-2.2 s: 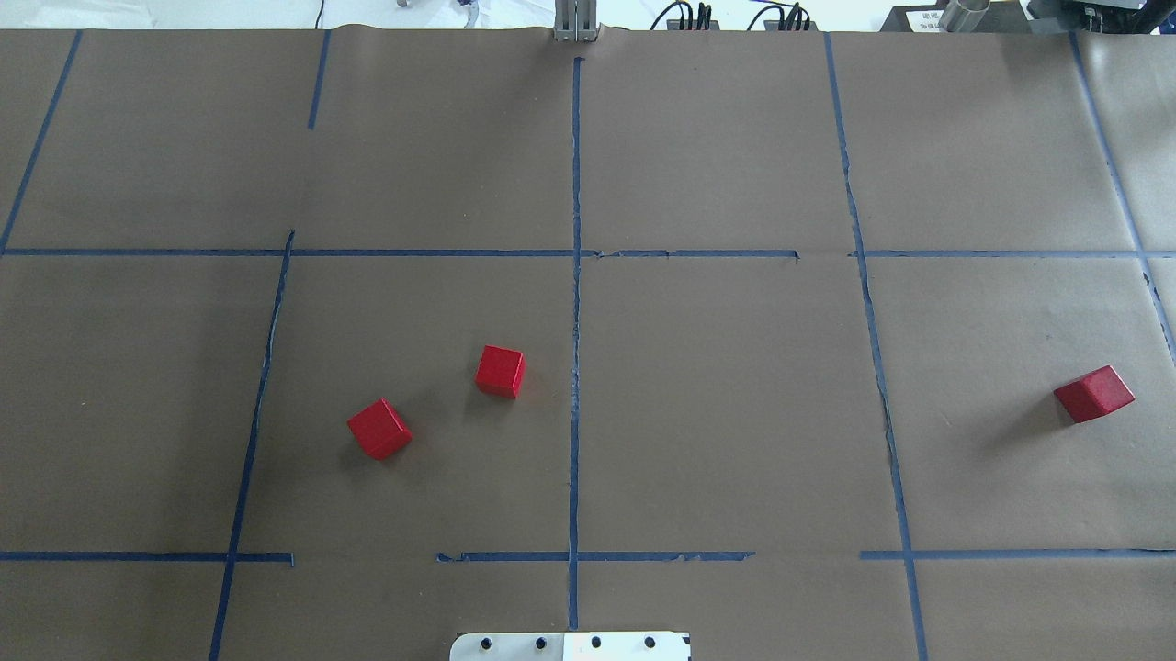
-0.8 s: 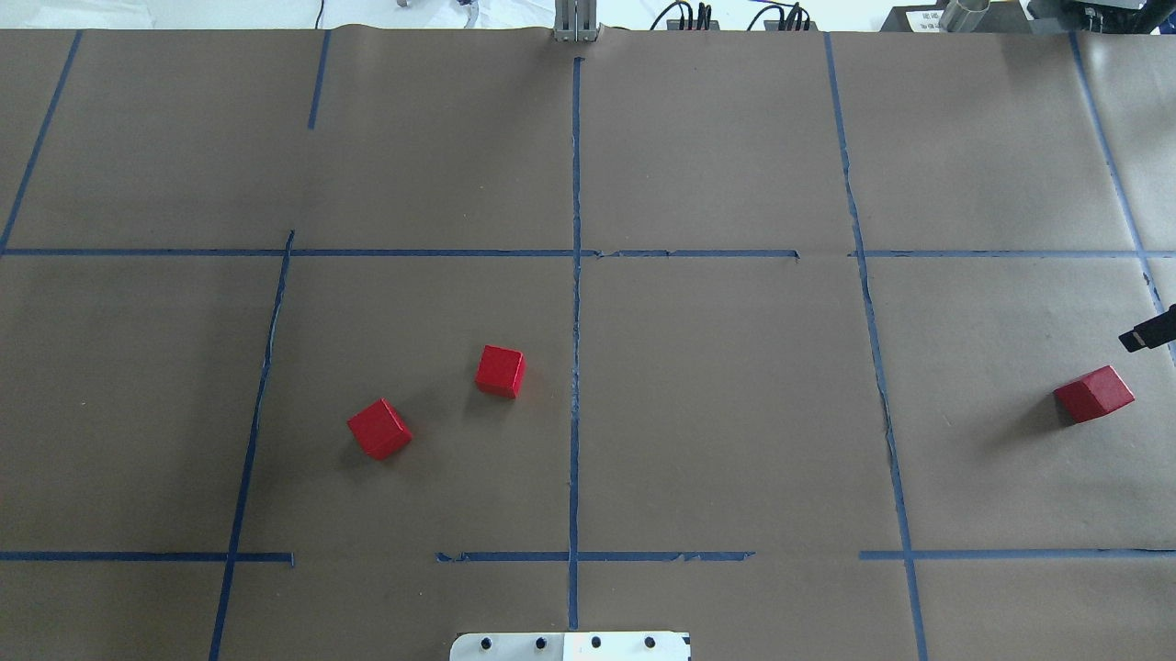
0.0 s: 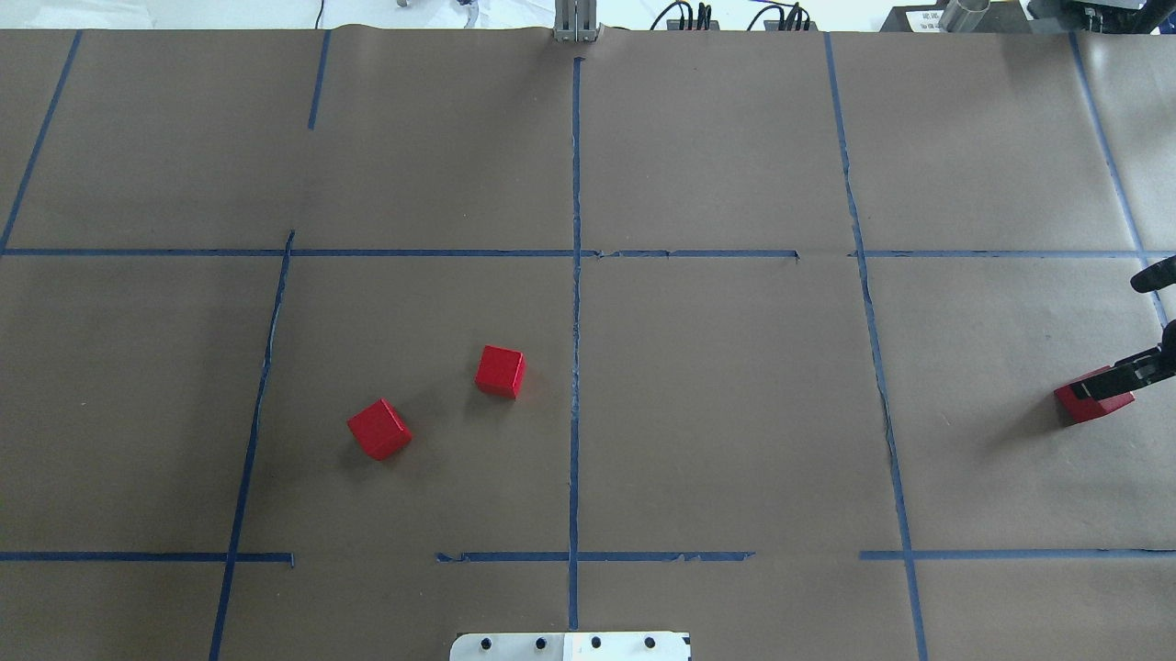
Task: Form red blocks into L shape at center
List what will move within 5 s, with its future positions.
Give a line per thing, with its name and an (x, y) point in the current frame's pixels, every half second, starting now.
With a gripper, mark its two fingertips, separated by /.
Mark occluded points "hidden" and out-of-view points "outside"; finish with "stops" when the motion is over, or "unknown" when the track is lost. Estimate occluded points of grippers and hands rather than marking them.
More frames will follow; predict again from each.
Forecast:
red cube: (1093, 393) (1093, 393) (1088, 388) (1047, 354) (933, 296) (771, 311) (663, 344) (584, 375) (575, 384) stops
robot's right gripper: (1069, 394)/(1120, 371) (1063, 413)/(1113, 389) (1067, 417)/(1102, 400) (1027, 382)/(1057, 369) (904, 316)/(939, 309) (739, 321)/(777, 320) (615, 356)/(655, 358) (561, 386)/(602, 388) (552, 401)/(592, 402) stops

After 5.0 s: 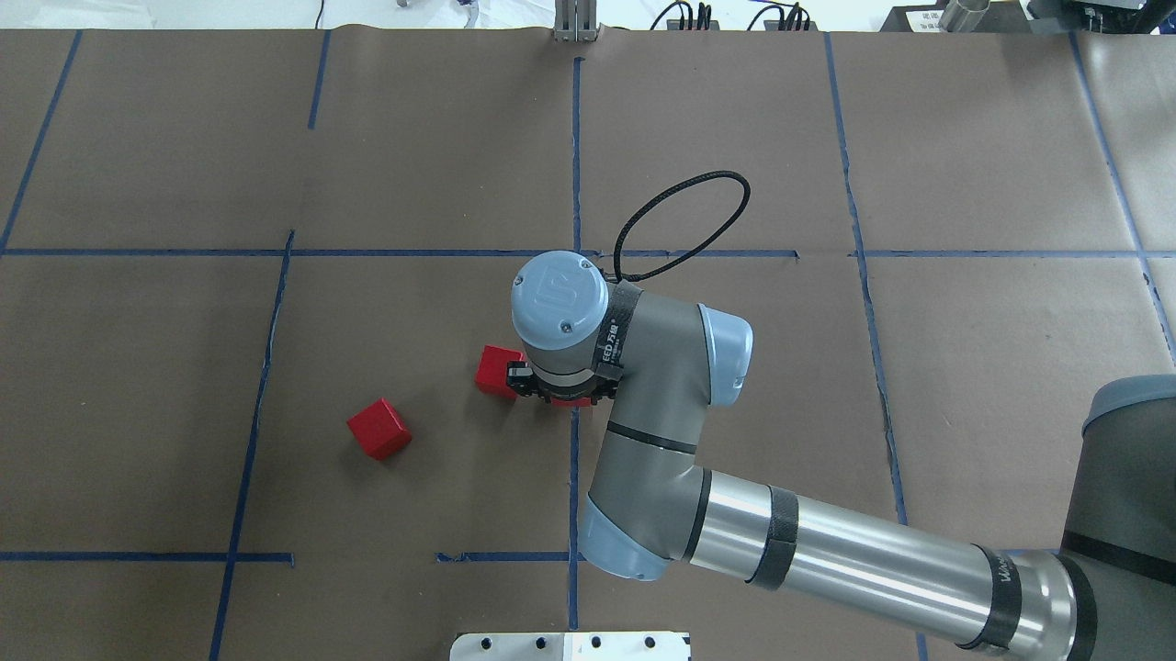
robot's left gripper: outside outside outside outside outside outside (84, 222)/(143, 244) (274, 260)/(339, 279) (410, 330)/(480, 341) (456, 351)/(525, 359) (467, 365)/(535, 372)
robot's right gripper: (547, 400)/(587, 401) (544, 401)/(594, 402) (531, 389)/(598, 390) (556, 299)/(631, 304) (729, 195)/(800, 191) (972, 198)/(1034, 177) outside outside stops

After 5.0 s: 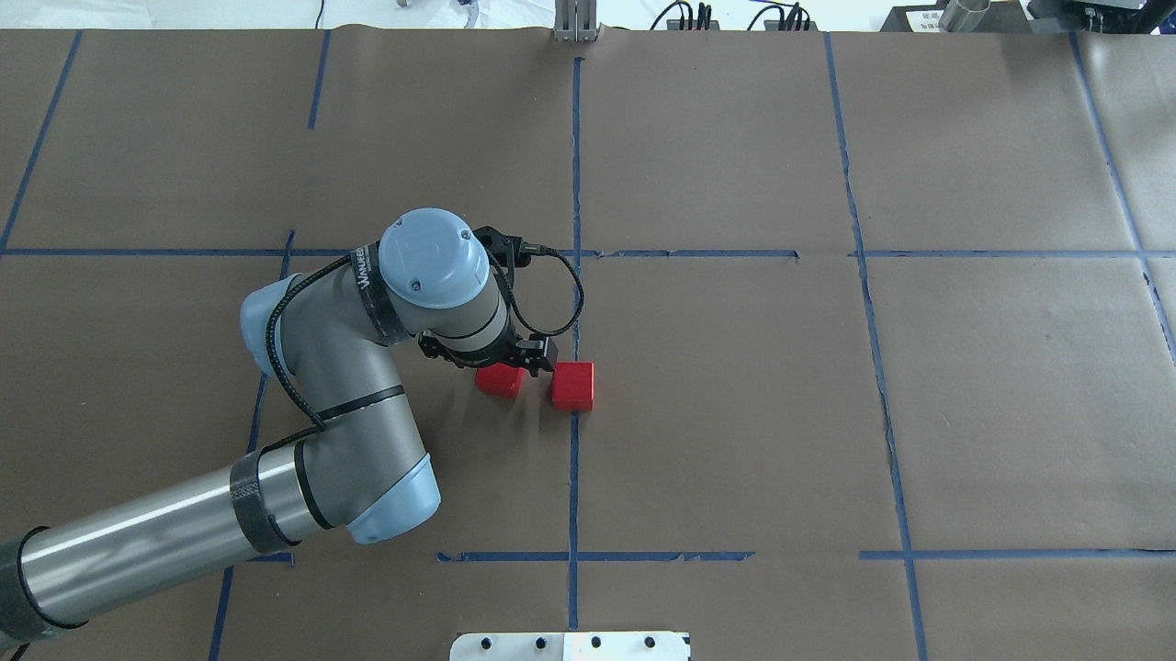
red cube: (500, 371) (501, 370) (508, 355) (526, 329) (553, 337) (572, 343) (573, 349) (574, 354) stops
robot's left gripper: (467, 365)/(535, 372) (474, 373)/(537, 380) (487, 360)/(526, 364) (518, 325)/(557, 325) (548, 336)/(587, 336) (553, 354)/(592, 354) (556, 366)/(594, 367) stops

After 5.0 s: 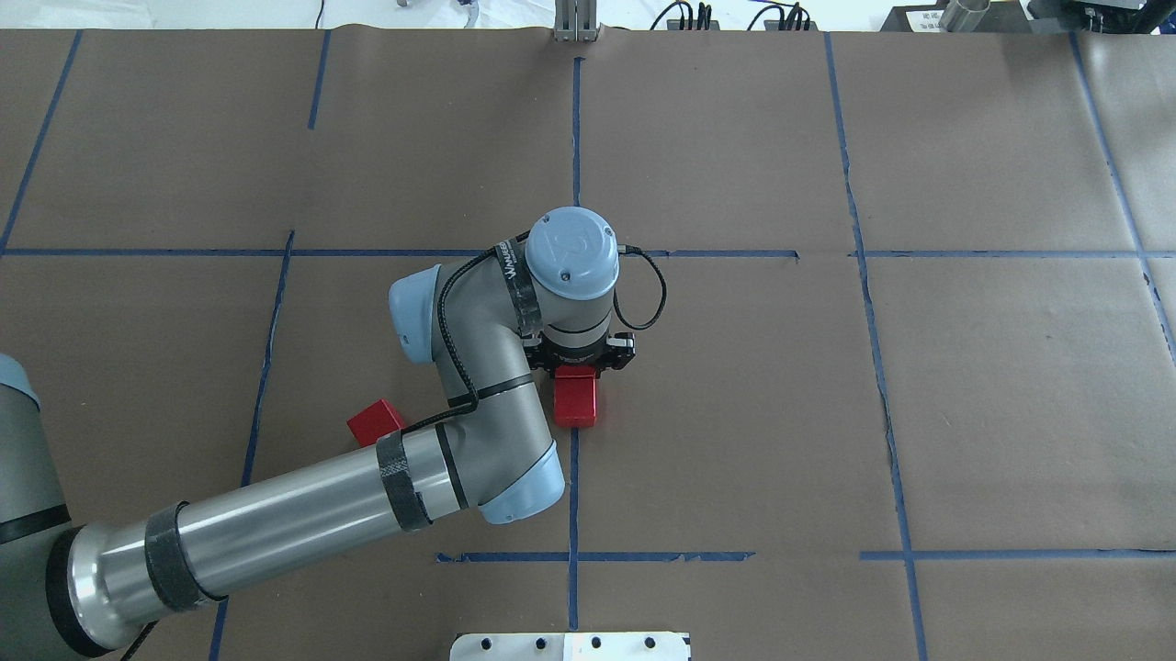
red cube: (379, 430) (379, 430) hidden hidden (379, 430) (379, 430) (379, 430) (379, 430) (381, 430) (383, 415) (383, 392)
robot's left gripper: (557, 374)/(597, 374) (548, 353)/(616, 352) (511, 330)/(582, 327) (394, 345)/(462, 359) (365, 358)/(422, 395) (374, 383)/(420, 433) (375, 393)/(419, 444) (374, 396)/(417, 446) (370, 405)/(412, 453) (376, 418)/(408, 454) (368, 377)/(401, 402)

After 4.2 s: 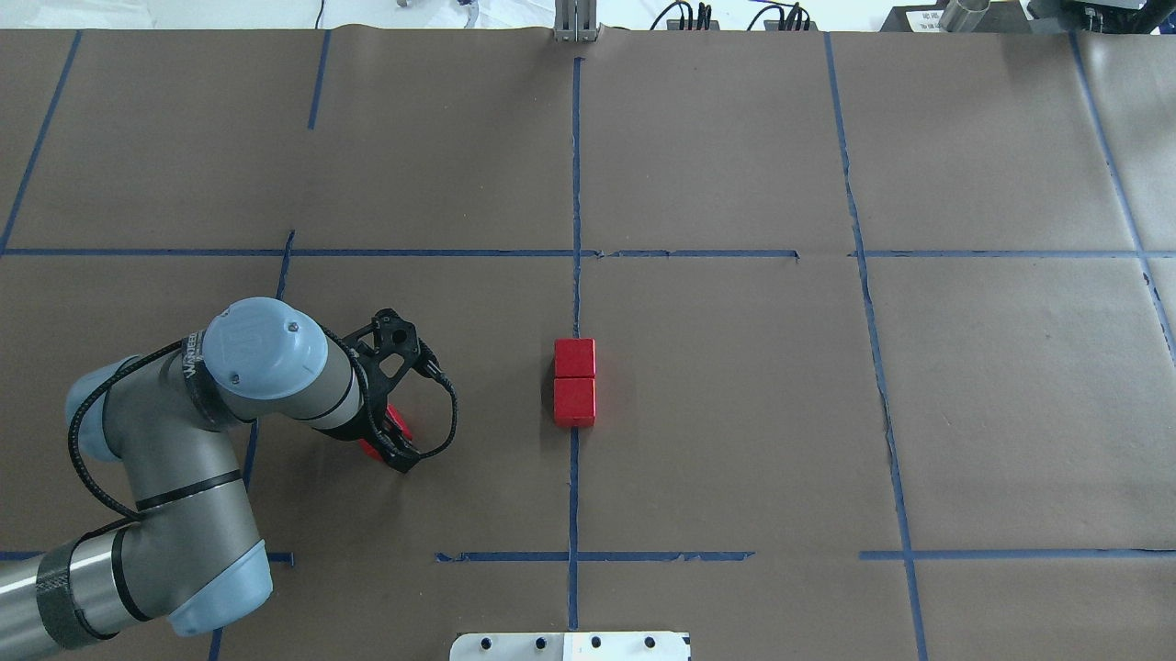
red cube: (382, 430) (383, 407) (383, 384) (384, 362) (426, 357) (472, 351) (502, 352) (522, 357) (530, 360) stops
robot's left gripper: (371, 410)/(411, 456) (378, 414)/(407, 446) (362, 361)/(399, 381) (368, 367)/(411, 354) (414, 382)/(436, 342) (468, 375)/(470, 333) (509, 377)/(509, 337) (527, 381)/(527, 343) (534, 391)/(533, 353) stops

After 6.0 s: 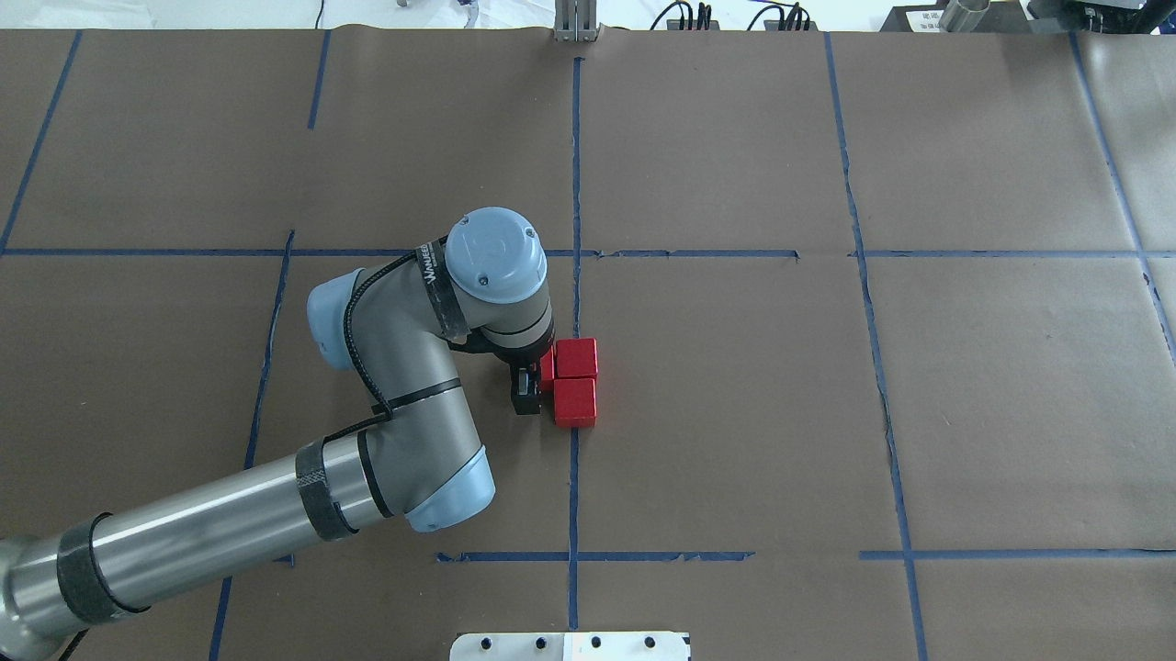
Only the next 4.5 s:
robot's left gripper: (533, 398)/(532, 334) (505, 398)/(516, 328) (381, 395)/(435, 335) (188, 345)/(269, 329) outside/(20, 309) outside outside outside stops

